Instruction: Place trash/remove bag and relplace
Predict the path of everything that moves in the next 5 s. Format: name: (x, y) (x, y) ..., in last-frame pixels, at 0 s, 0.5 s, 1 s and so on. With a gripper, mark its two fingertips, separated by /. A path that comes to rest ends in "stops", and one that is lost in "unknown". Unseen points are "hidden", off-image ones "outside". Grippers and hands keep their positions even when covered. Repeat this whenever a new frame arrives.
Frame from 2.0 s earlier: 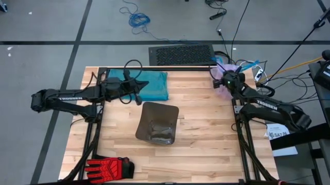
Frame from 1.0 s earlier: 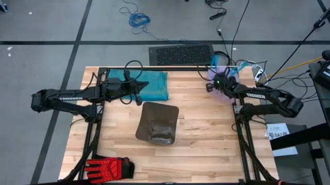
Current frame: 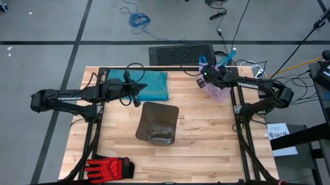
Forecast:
teal trash bag: (138, 85) (138, 85) (138, 85) (138, 85) (138, 85) (138, 85) (138, 85) (138, 84) (140, 82) (141, 75) (146, 80)
robot's left gripper: (147, 85)/(147, 85) (145, 84)/(146, 85) (142, 82)/(142, 82) (136, 89)/(137, 89) (135, 95)/(136, 99) (134, 93)/(135, 98) (136, 93)/(137, 97) (134, 90)/(135, 91) (131, 80)/(131, 80) (123, 57)/(123, 57) (127, 46)/(127, 46)
robot's right gripper: (207, 75)/(208, 74) (213, 76)/(220, 72) (210, 77)/(211, 76) (210, 83)/(210, 82) (203, 72)/(205, 71) (201, 74)/(205, 70) (200, 75)/(205, 70) (200, 76)/(204, 71) (200, 75)/(204, 71) (193, 78)/(196, 72) (189, 83)/(192, 76)

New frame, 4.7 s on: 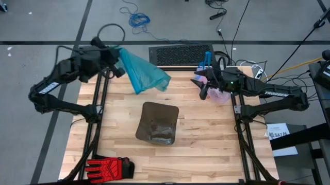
teal trash bag: (142, 72) (148, 86) (155, 100) (154, 108) (147, 112) (146, 114) (145, 111) (148, 111) (155, 116) (158, 122) (154, 127)
robot's left gripper: (122, 49)/(122, 49) (134, 53)/(134, 53) (135, 64)/(135, 64) (146, 83)/(146, 83) (146, 89)/(146, 89) (146, 95)/(146, 95) (146, 95)/(146, 95) (153, 101)/(153, 101) (160, 107)/(160, 107) (160, 107)/(160, 107) (154, 100)/(154, 100)
robot's right gripper: (191, 79)/(194, 73) (188, 84)/(191, 77) (187, 97)/(188, 89) (169, 119)/(169, 113) (153, 119)/(153, 116) (163, 118)/(163, 116) (154, 139)/(154, 139) (160, 125)/(160, 125) (171, 92)/(171, 92) (168, 89)/(168, 89) (160, 119)/(160, 119)

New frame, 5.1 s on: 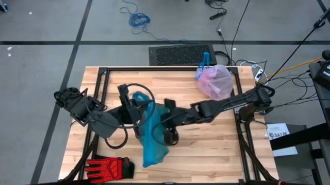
teal trash bag: (154, 128) (154, 127) (154, 125) (155, 120) (157, 119) (159, 123) (160, 125) (159, 126) (157, 127) (157, 121) (158, 110)
dark brown trash bin: (157, 123) (157, 123) (157, 123) (158, 123) (160, 124) (162, 125) (163, 125) (163, 125) (163, 124) (166, 116) (171, 104)
robot's left gripper: (154, 100)/(154, 100) (151, 99)/(151, 99) (152, 100)/(152, 100) (154, 96)/(154, 96) (153, 97)/(153, 97) (155, 101)/(155, 101) (154, 102)/(154, 102) (150, 106)/(150, 106) (149, 108)/(149, 108) (142, 111)/(142, 111) (142, 110)/(142, 110)
robot's right gripper: (158, 122)/(158, 122) (163, 113)/(163, 113) (177, 145)/(177, 145) (155, 135)/(155, 135) (162, 120)/(162, 120) (171, 124)/(171, 124) (162, 127)/(162, 127) (160, 117)/(160, 117) (157, 127)/(157, 127) (161, 118)/(161, 118) (160, 115)/(160, 115)

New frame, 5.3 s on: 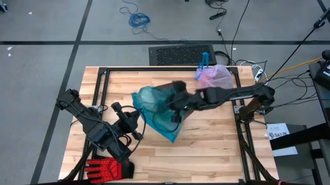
teal trash bag: (159, 110) (164, 108) (165, 114) (166, 114) (168, 114) (167, 116) (166, 117) (166, 118) (166, 117) (165, 118) (164, 116)
dark brown trash bin: (173, 104) (173, 104) (174, 108) (174, 109) (174, 109) (170, 113) (165, 117) stops
robot's left gripper: (143, 109)/(143, 109) (145, 95)/(145, 95) (149, 97)/(149, 97) (162, 100)/(162, 100) (174, 100)/(174, 100) (174, 103)/(174, 103) (176, 102)/(176, 102) (175, 100)/(175, 100) (174, 100)/(174, 100) (171, 99)/(171, 99) (170, 94)/(170, 94)
robot's right gripper: (165, 103)/(165, 103) (174, 100)/(174, 100) (169, 117)/(169, 117) (178, 102)/(178, 102) (193, 88)/(193, 88) (182, 108)/(182, 108) (187, 103)/(187, 103) (176, 118)/(176, 118) (165, 116)/(165, 116) (174, 119)/(174, 119) (173, 141)/(173, 141)

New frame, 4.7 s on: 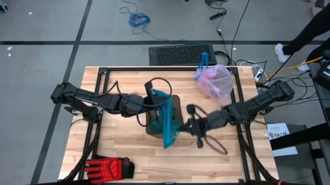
teal trash bag: (165, 117) (163, 115) (160, 108) (161, 109) (160, 109) (160, 109) (157, 108) (157, 110) stops
robot's left gripper: (171, 97)/(171, 97) (170, 94)/(170, 94) (170, 98)/(170, 98) (168, 103)/(168, 103) (165, 105)/(165, 105) (165, 113)/(165, 113) (164, 116)/(164, 116) (163, 116)/(163, 116) (163, 115)/(163, 116) (162, 112)/(163, 116) (161, 111)/(162, 114)
robot's right gripper: (176, 129)/(176, 129) (168, 128)/(168, 128) (167, 117)/(167, 117) (169, 118)/(169, 118) (170, 108)/(170, 108) (165, 102)/(165, 102) (156, 113)/(156, 113) (160, 108)/(160, 108) (166, 116)/(165, 108) (164, 120)/(166, 112) (159, 120)/(160, 114)

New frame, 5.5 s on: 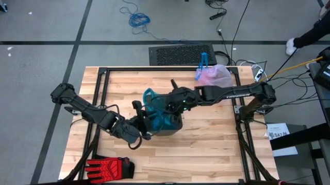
robot's left gripper: (157, 111)/(157, 114) (162, 117)/(162, 120) (156, 114)/(156, 114) (155, 116)/(155, 116) (151, 114)/(151, 114) (148, 114)/(148, 114) stops
robot's right gripper: (163, 113)/(163, 113) (166, 107)/(166, 107) (169, 109)/(169, 109) (175, 103)/(175, 103) (178, 97)/(178, 97) (183, 95)/(183, 95) (186, 102)/(187, 101) (194, 97)/(196, 91) (175, 98)/(175, 97) (178, 85)/(178, 85) (177, 89)/(177, 89)

